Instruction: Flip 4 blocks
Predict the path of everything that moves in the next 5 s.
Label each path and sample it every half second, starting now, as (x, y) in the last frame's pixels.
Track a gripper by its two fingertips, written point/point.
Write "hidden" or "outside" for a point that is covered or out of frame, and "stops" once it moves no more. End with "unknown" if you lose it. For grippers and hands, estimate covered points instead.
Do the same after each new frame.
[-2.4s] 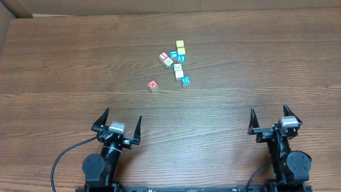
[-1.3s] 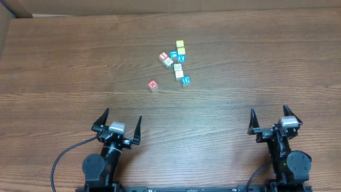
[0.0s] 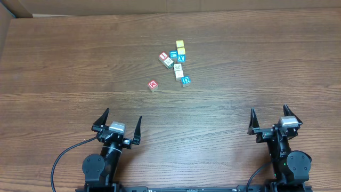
robot's left gripper: (110, 110)/(138, 117) (110, 109)/(138, 117) (111, 109)/(140, 117) (103, 102)/(135, 110) (113, 72)/(141, 76) (128, 80)/(138, 78) (128, 82)/(140, 80) (127, 83)/(141, 80) (127, 73)/(127, 73) (118, 68)/(124, 67) (116, 68)/(123, 66)

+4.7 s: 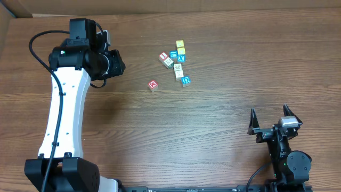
robot's left gripper: (117, 68)/(123, 66) (114, 69)/(123, 66) (118, 68)/(118, 67) (118, 74)/(118, 74) (118, 76)/(118, 76) (110, 80)/(127, 75) (118, 80)/(118, 80) (113, 82)/(125, 78) (107, 84)/(132, 76) stops
robot's right gripper: (252, 109)/(283, 106) (252, 109)/(283, 106) (252, 109)/(283, 106) (252, 109)/(283, 106) (248, 111)/(278, 105) (241, 116)/(267, 105) (252, 91)/(281, 86) (217, 68)/(233, 69) (178, 78)/(199, 73) (182, 83)/(194, 79) (189, 86)/(196, 85)

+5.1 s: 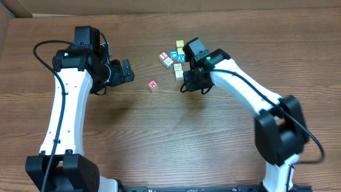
robot's left gripper: (107, 84)/(132, 76) (107, 84)/(132, 76) (107, 84)/(132, 76) (107, 84)/(132, 76) (109, 75)/(132, 68) (137, 91)/(152, 88) (146, 84)/(160, 80) (147, 86)/(158, 82) (150, 89)/(156, 87) (151, 99)/(159, 97) (147, 90)/(158, 88)
robot's right gripper: (190, 86)/(197, 85) (183, 108)/(191, 108) (187, 123)/(195, 124) (184, 116)/(203, 116) (210, 74)/(234, 83) (221, 73)/(245, 83) stops

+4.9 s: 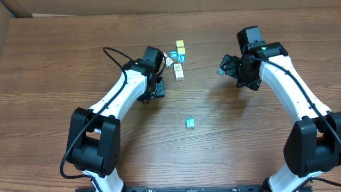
red letter M block: hidden hidden (153, 92) (157, 101) (173, 115) (176, 123) (176, 125) (176, 125) (177, 125) (179, 125) (182, 125)
robot's left gripper: (147, 94)/(159, 92) (148, 91)/(158, 90) (148, 89)/(154, 88) (156, 97)/(160, 96) (172, 114)/(177, 113) (174, 121)/(178, 120) (172, 124)/(179, 123) (169, 108)/(175, 107) (165, 128)/(165, 128) (172, 127)/(172, 127) (175, 125)/(175, 125)

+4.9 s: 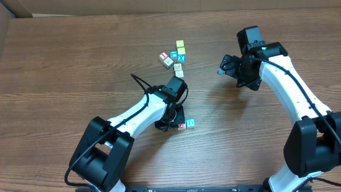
robot's left gripper: (175, 125)/(175, 125) (176, 124)/(176, 124) (159, 101)/(160, 101) (113, 94)/(135, 81) stops
robot's right gripper: (221, 72)/(245, 83) (221, 72)/(245, 83) (221, 72)/(245, 83) (214, 65)/(228, 71) (177, 75)/(194, 73) (175, 75)/(187, 74) (176, 75)/(186, 74) (180, 83)/(185, 82) (167, 115)/(173, 114) (167, 125)/(173, 125) (166, 123)/(173, 123)

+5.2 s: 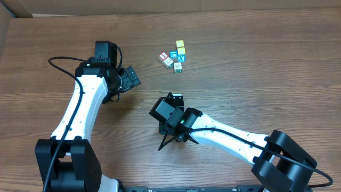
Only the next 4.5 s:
robot's right gripper: (164, 124)/(176, 123) (159, 117)/(161, 117) (153, 135)/(153, 135) (160, 134)/(160, 134) (164, 129)/(164, 129) (163, 129)/(163, 129) (169, 126)/(169, 126) (152, 117)/(164, 114) (167, 67)/(186, 66) (170, 66)/(185, 66)

